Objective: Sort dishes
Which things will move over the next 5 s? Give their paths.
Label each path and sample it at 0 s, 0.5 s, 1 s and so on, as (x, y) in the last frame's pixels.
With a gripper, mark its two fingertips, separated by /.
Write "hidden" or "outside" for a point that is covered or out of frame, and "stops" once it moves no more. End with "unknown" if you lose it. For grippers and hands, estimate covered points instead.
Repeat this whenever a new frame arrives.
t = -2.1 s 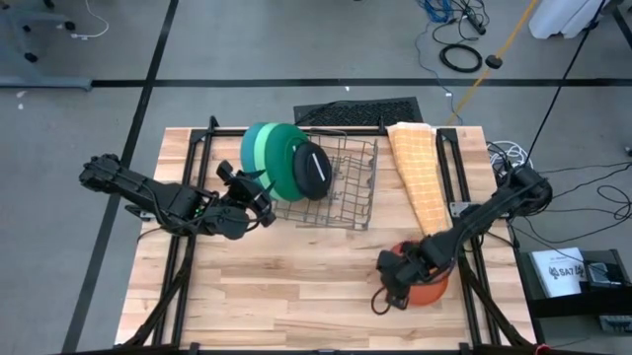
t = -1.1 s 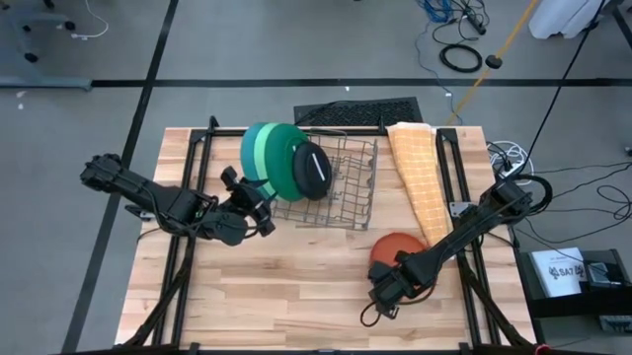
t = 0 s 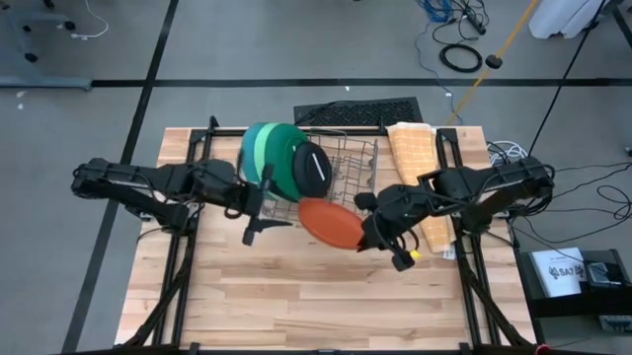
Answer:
orange plate: (333, 224) (331, 222) (328, 213) (330, 188) (337, 170) (330, 162) (331, 164) (329, 165) (332, 167) (329, 169) (327, 171)
robot's left gripper: (299, 203)/(293, 223) (311, 214)/(303, 232) (311, 222)/(310, 224) (315, 203)/(314, 205) (332, 174)/(333, 175) (331, 164)/(332, 165) (332, 163)/(333, 164) (331, 166)/(333, 167) (335, 168)/(336, 168) (331, 168)/(333, 168) (329, 166)/(335, 169)
robot's right gripper: (358, 252)/(358, 252) (356, 244)/(356, 244) (352, 234)/(350, 230) (368, 188)/(370, 169) (368, 187)/(370, 169) (361, 214)/(360, 197) (363, 221)/(361, 203) stops

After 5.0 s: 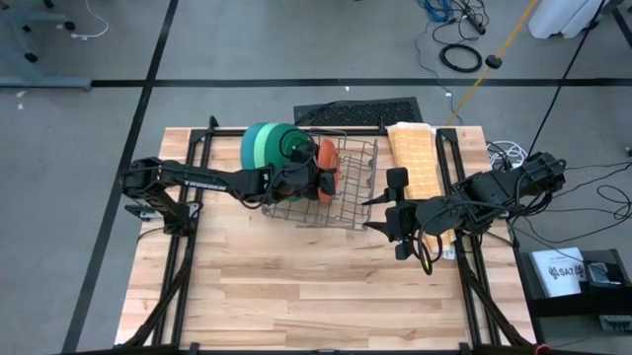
robot's left gripper: (329, 166)/(335, 169) (333, 163)/(344, 171) (328, 162)/(339, 170) (322, 166)/(332, 176) (314, 164)/(323, 176) (311, 157)/(319, 171) (273, 154)/(278, 164) (268, 172)/(269, 174) (267, 197)/(267, 197) (250, 208)/(250, 208) (250, 210)/(250, 210)
robot's right gripper: (364, 222)/(362, 205) (364, 222)/(362, 205) (364, 222)/(362, 205) (355, 223)/(354, 206) (350, 218)/(350, 202) (336, 201)/(337, 186) (328, 184)/(329, 179) (315, 178)/(315, 178) (310, 201)/(310, 201) (354, 216)/(354, 216) (395, 210)/(395, 210)

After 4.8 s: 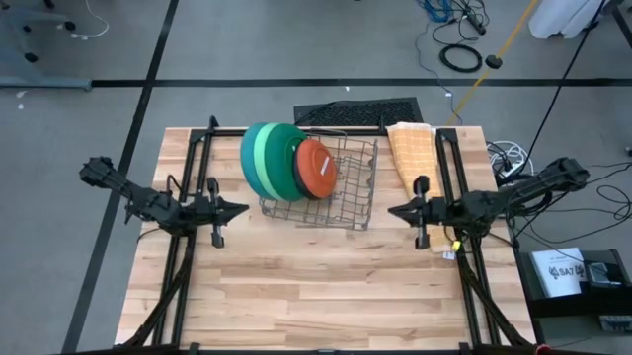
robot's left gripper: (250, 208)/(250, 208) (251, 215)/(251, 215) (257, 211)/(257, 211) (258, 203)/(258, 203) (257, 201)/(257, 201) stops

